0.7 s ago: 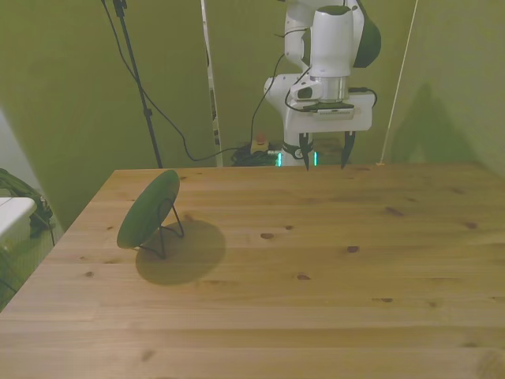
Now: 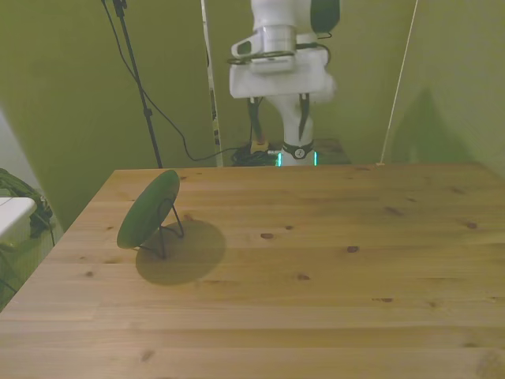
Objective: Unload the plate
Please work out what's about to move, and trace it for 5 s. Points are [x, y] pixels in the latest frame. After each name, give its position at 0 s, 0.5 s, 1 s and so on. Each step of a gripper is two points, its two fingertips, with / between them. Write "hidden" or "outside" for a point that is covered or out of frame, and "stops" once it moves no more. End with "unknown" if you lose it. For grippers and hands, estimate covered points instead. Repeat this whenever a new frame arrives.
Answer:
gripper: [260, 139]/[296, 138] [174, 114]/[206, 114] [176, 127]/[208, 126] [134, 140]/[163, 140] [137, 152]/[166, 143] [144, 172]/[175, 162] [158, 183]/[189, 172] [157, 182]/[185, 172] [157, 181]/[174, 176] [168, 188]/[172, 187] [166, 185]/[166, 185]

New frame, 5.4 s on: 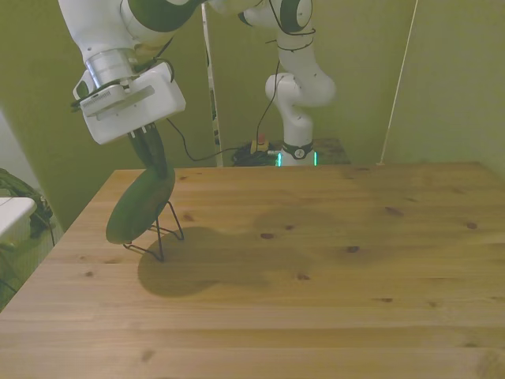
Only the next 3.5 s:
green plate: [140, 203] [140, 173] [180, 140] [279, 183] [296, 254] [280, 261] stops
gripper: [162, 177]/[162, 177] [161, 140]/[161, 140] [203, 93]/[204, 93] [325, 156]/[325, 156] [339, 233]/[339, 233] [327, 252]/[327, 252] [321, 253]/[321, 253] [320, 252]/[323, 252]

